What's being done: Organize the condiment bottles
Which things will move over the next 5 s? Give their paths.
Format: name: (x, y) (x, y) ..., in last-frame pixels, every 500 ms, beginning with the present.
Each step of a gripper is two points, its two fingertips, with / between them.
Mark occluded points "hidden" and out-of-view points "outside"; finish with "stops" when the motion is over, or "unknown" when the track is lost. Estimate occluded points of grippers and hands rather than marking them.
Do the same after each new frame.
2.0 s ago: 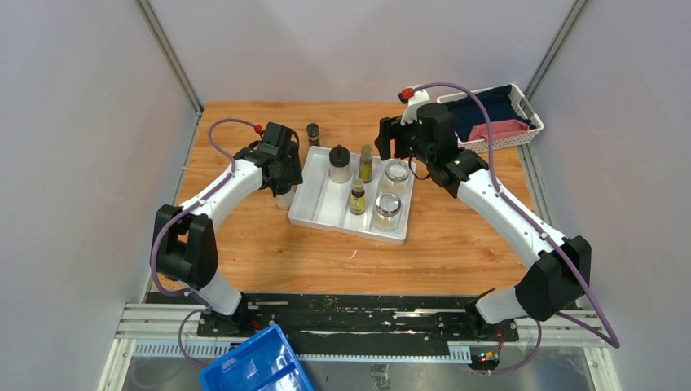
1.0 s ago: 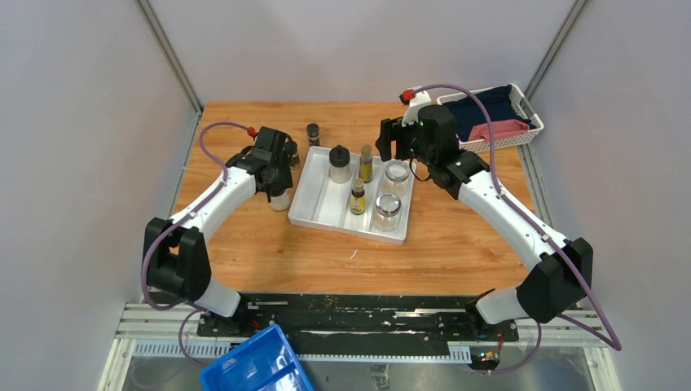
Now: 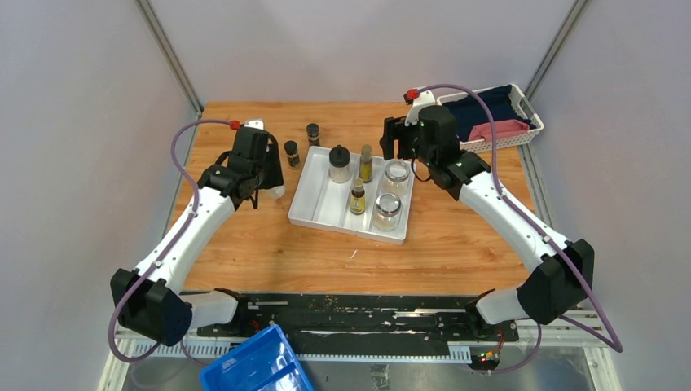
black-lidded clear jar: (274, 183) (312, 192) (328, 200) stops
robot's left gripper: (259, 178)/(279, 175) (299, 185)/(319, 185) (316, 193)/(336, 195) (323, 192)/(342, 194) (325, 190)/(343, 193) (321, 188)/(345, 192) (317, 185)/(347, 189) (301, 157)/(334, 158) (273, 148)/(302, 142) (288, 134)/(315, 131) (299, 126)/(324, 125)
robot's right gripper: (382, 141)/(407, 135) (386, 147)/(411, 142) (392, 146)/(418, 141) (394, 145)/(420, 141) (395, 145)/(420, 140) (394, 145)/(420, 140) (393, 145)/(419, 140) (385, 141)/(410, 135) (369, 126)/(392, 119) stops

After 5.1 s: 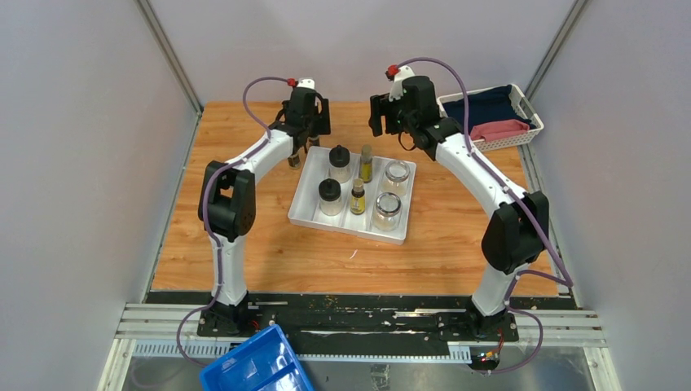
robot's left gripper: (300, 125)/(325, 124) (302, 126)/(326, 124) (303, 131)/(325, 129) (305, 137)/(324, 135) (308, 135)/(321, 133) (309, 134)/(319, 133) (308, 135)/(318, 134) (306, 123)/(316, 122) (304, 120)/(316, 119) (307, 151)/(319, 150) (309, 153)/(320, 152)
robot's right gripper: (370, 122)/(393, 116) (371, 125)/(393, 119) (371, 125)/(393, 119) (373, 124)/(396, 118) (374, 126)/(396, 120) (374, 126)/(396, 120) (374, 126)/(396, 120) (373, 126)/(396, 120) (378, 127)/(401, 121) (381, 133)/(405, 127) (382, 133)/(405, 127)

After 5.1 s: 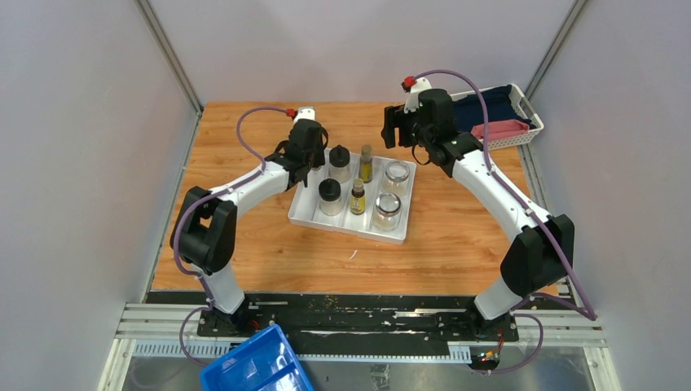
robot's left gripper: (309, 154)/(320, 153) (310, 155)/(320, 154) (316, 156)/(316, 156) (314, 156)/(316, 155) (302, 131)/(323, 133) (306, 121)/(322, 127) (310, 120)/(324, 123) (310, 121)/(323, 122) (310, 117)/(323, 118) (303, 105)/(318, 105) (303, 104)/(317, 104)
robot's right gripper: (382, 133)/(405, 127) (382, 133)/(406, 127) (382, 133)/(406, 127) (382, 134)/(405, 128) (379, 131)/(403, 125) (377, 125)/(400, 118) (362, 110)/(383, 104) (350, 127)/(364, 124) (339, 122)/(351, 123) (337, 130)/(349, 133) (337, 138)/(348, 142)

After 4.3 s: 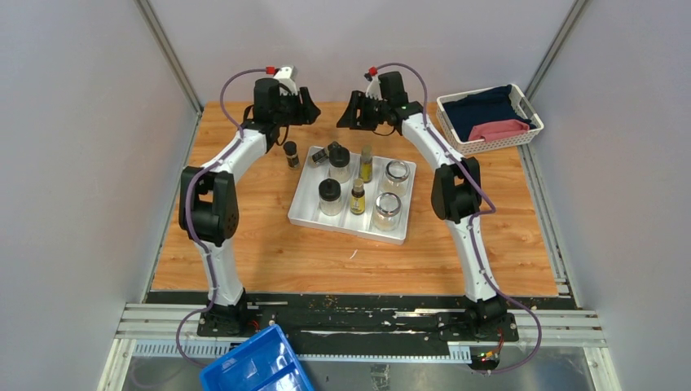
small dark spice bottle: (324, 154) (324, 154) (324, 154) (324, 154) (324, 154) (324, 154) (324, 154) (323, 155) (321, 157) (316, 165) (316, 166)
robot's right gripper: (338, 125)/(350, 128) (337, 137)/(349, 141) (336, 141)/(347, 145) (335, 140)/(345, 144) (334, 140)/(344, 144) (331, 139)/(340, 143) (330, 141)/(339, 145) (330, 143)/(339, 147) (332, 144)/(338, 147) (335, 146)/(335, 146) (336, 143)/(342, 146)

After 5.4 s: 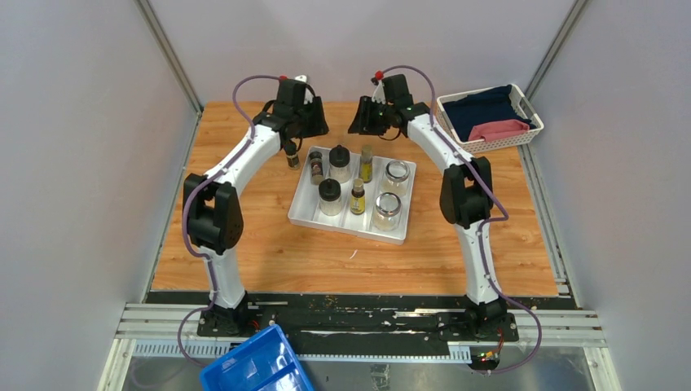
robot's left gripper: (312, 131)/(328, 128) (304, 165)/(321, 159) (310, 162)/(325, 156) (310, 165)/(325, 160) (309, 165)/(324, 161) (309, 167)/(325, 162) (310, 168)/(324, 164) (314, 167)/(323, 164) (309, 170)/(318, 168) (307, 163)/(313, 161) (302, 163)/(319, 160)
robot's right gripper: (349, 131)/(359, 133) (364, 138)/(375, 139) (369, 135)/(380, 136) (378, 123)/(389, 124) (380, 117)/(391, 118) stops

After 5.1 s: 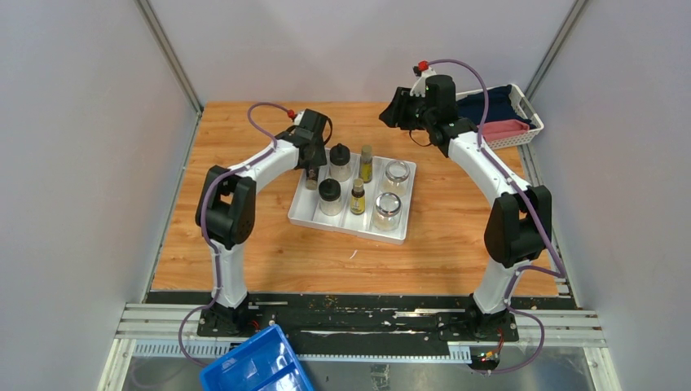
small dark spice bottle: (312, 174) (312, 174) (313, 174) hidden hidden hidden hidden (347, 136) stops
robot's left gripper: (304, 165)/(319, 162) (307, 172)/(320, 170) (313, 178)/(319, 177) (311, 176)/(316, 175) (304, 153)/(309, 152) (319, 147)/(324, 147) (340, 144)/(344, 146) (349, 146)/(352, 148) stops
robot's right gripper: (380, 116)/(392, 117) (381, 116)/(392, 117) (381, 115)/(392, 116) (381, 115)/(392, 115) (379, 113)/(391, 113) (362, 115)/(375, 113) (354, 116)/(362, 111) (352, 126)/(357, 120) stops

